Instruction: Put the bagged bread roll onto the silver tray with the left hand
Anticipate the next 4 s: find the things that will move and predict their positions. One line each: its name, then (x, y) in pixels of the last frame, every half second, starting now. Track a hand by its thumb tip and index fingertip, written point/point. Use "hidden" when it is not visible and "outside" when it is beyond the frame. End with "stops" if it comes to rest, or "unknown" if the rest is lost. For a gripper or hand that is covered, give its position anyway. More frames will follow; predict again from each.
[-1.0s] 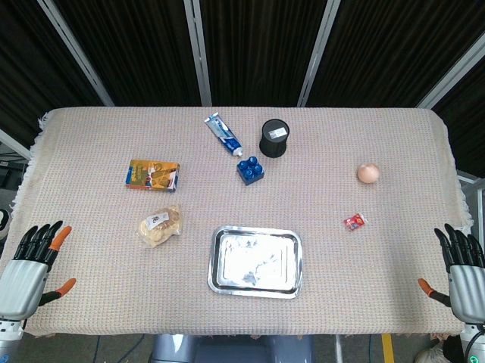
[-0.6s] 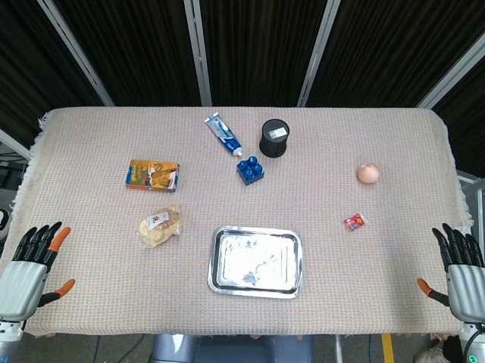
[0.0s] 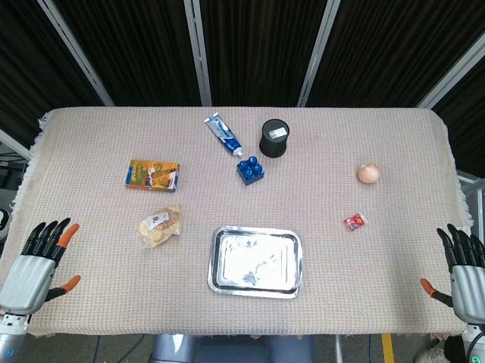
bagged bread roll: (161, 226) (161, 226) (161, 226) (164, 224) (177, 221) (218, 244) (239, 263) (240, 271) (240, 271)
left robot hand: (79, 277)/(77, 225) (107, 265)/(120, 216) (142, 251)/(161, 206) (157, 245)/(175, 208) (173, 234)/(185, 207) (209, 259)/(228, 234) (217, 265)/(241, 227) (166, 257)/(182, 207) (116, 259)/(122, 206)
right robot hand: (422, 280)/(438, 229) (424, 280)/(440, 229) (425, 280)/(443, 229) (428, 281)/(446, 230) (428, 281)/(447, 231) (429, 281)/(448, 230) (429, 281)/(448, 230) (427, 279)/(446, 229) (425, 277)/(443, 227)

